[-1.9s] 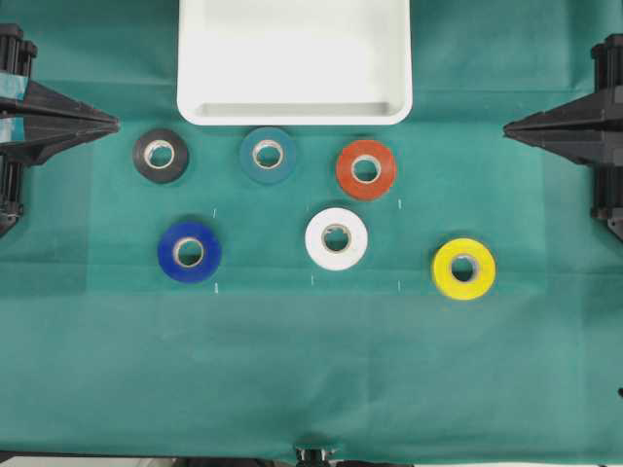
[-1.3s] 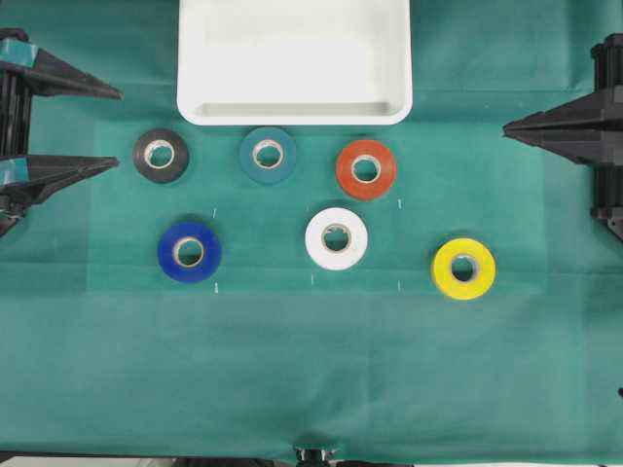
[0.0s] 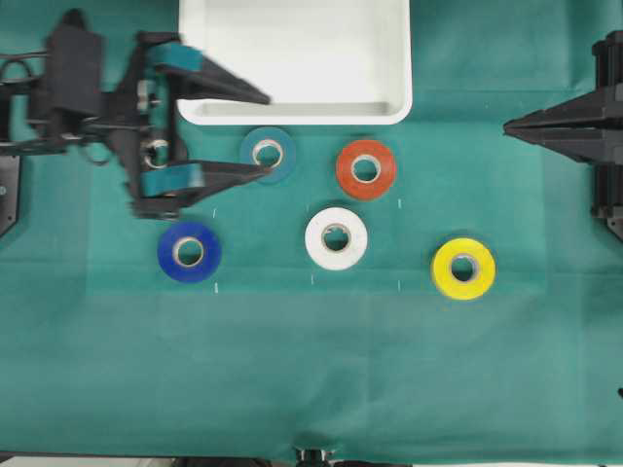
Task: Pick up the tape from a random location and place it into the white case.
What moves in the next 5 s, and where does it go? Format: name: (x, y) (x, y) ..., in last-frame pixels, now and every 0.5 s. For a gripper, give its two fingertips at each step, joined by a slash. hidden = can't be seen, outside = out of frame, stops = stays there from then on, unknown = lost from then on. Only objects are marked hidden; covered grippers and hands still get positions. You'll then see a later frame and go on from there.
robot's left gripper: (275, 92)/(273, 180) (380, 89)/(380, 179) (416, 91)/(416, 181) (408, 103)/(410, 185) (401, 121)/(404, 197) (400, 121)/(403, 198) (398, 122)/(401, 199) (390, 132)/(395, 205) (387, 133)/(392, 206) (377, 146)/(384, 213) (370, 159)/(377, 221)

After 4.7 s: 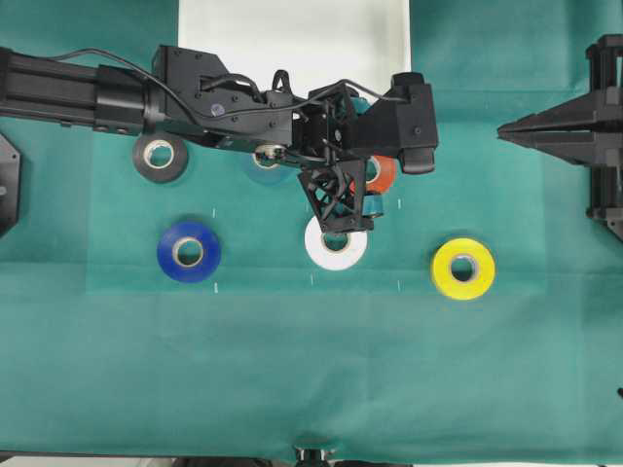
red tape roll: (366, 169) (366, 169) (366, 169) (365, 167) (364, 165) (363, 158) (361, 143) (359, 130) (358, 122) (357, 120) (351, 119)
robot's left gripper: (374, 149)/(381, 216) (371, 158)/(380, 219) (369, 160)/(378, 220) (366, 183)/(368, 198) (366, 182)/(368, 197) (366, 182)/(369, 197) (372, 165)/(374, 183) (362, 140)/(363, 160) (360, 134)/(361, 155) stops

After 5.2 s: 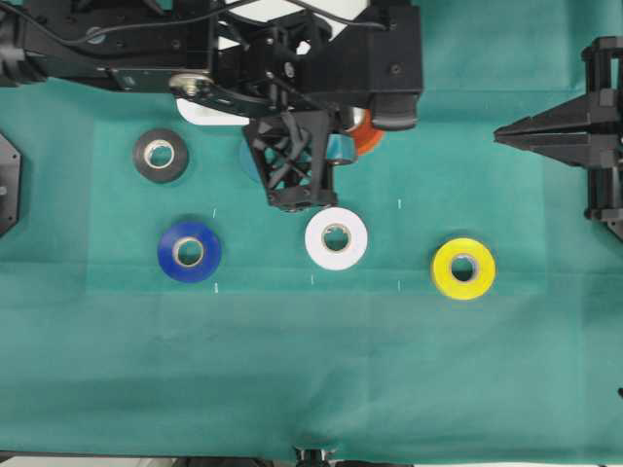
red tape roll: (349, 119) (289, 124) (280, 114) (274, 87) (271, 48) (267, 9) (271, 11) (275, 24) (276, 28) (277, 35) (278, 43)
robot's left gripper: (352, 134)/(352, 155) (292, 137)/(292, 158) (280, 136)/(281, 157) (280, 79)/(283, 99) outside/(278, 16) outside/(281, 14) outside/(286, 17) (283, 39)/(288, 54) (285, 42)/(290, 56) (285, 53)/(290, 67) (281, 39)/(300, 88)

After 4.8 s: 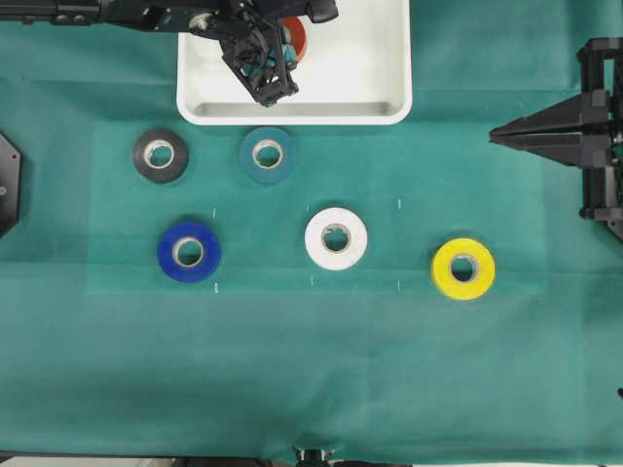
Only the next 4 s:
robot's left gripper: (285, 50)/(293, 70) (281, 37)/(301, 92) (279, 11)/(300, 71) (281, 9)/(301, 73) outside/(293, 60) outside/(287, 62) outside/(288, 64) (273, 5)/(290, 76) unknown

